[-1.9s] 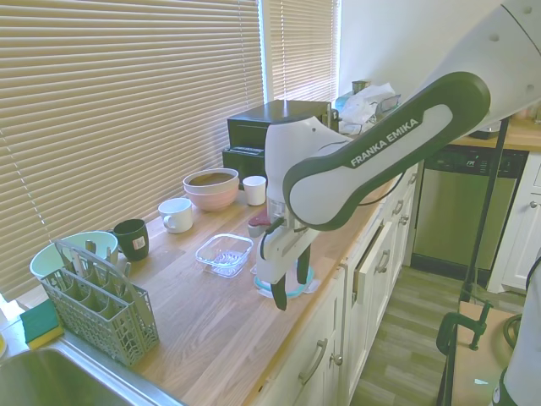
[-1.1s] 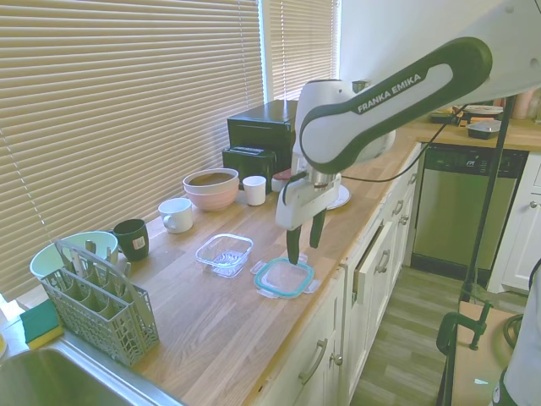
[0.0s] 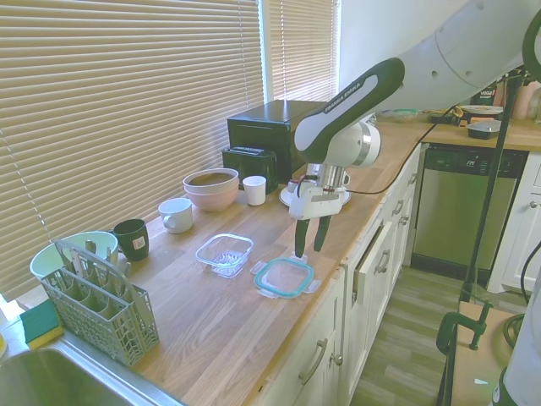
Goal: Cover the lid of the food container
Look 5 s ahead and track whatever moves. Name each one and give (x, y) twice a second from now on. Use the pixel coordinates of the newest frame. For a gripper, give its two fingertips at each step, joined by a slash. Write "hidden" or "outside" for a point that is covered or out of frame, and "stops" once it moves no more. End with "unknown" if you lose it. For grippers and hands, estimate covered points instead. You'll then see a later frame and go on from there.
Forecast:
clear lid with teal rim: (284, 277) (284, 277) (284, 277) (284, 278) (283, 279) (282, 279) (281, 280) (281, 280) (285, 263) (290, 245) (294, 226)
gripper: (317, 251)/(301, 256) (316, 258)/(299, 263) (309, 257)/(294, 261) (297, 259)/(282, 263) (296, 261)/(280, 265) (297, 263)/(283, 266) (300, 264)/(294, 265) (299, 265)/(298, 265) (299, 249)/(299, 249) (301, 224)/(301, 224) (299, 201)/(299, 201)

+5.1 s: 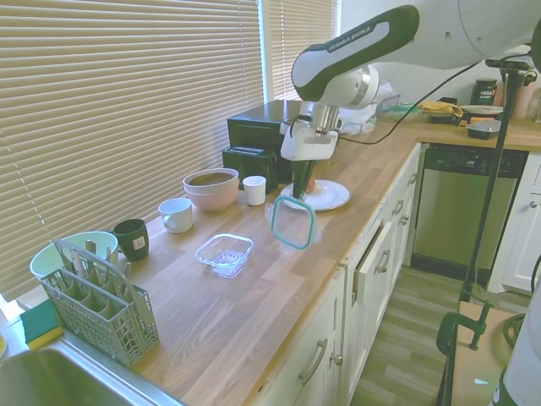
clear lid with teal rim: (293, 222) (289, 207) (270, 200) (255, 207) (244, 212) (234, 219) (227, 227) (223, 232) (222, 237) stops
gripper: (298, 197)/(298, 197) (290, 180)/(290, 180) (272, 174)/(272, 174) (254, 181)/(254, 181) (242, 186)/(242, 186) (229, 199)/(229, 199) (217, 214)/(217, 214) (213, 228)/(213, 228) (211, 238)/(211, 238) (212, 249)/(212, 249) (213, 252)/(213, 252)

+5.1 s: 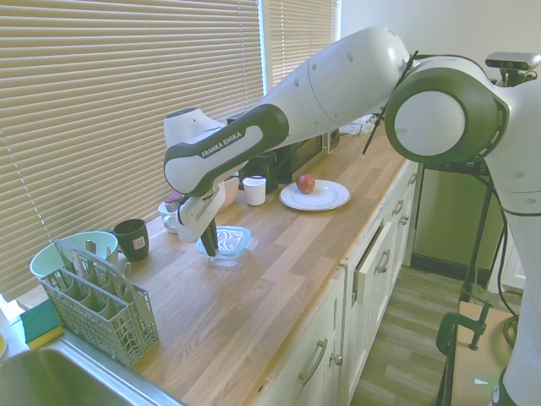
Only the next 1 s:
gripper: (213, 251)/(213, 251) (215, 250)/(215, 250) (220, 235)/(215, 243)

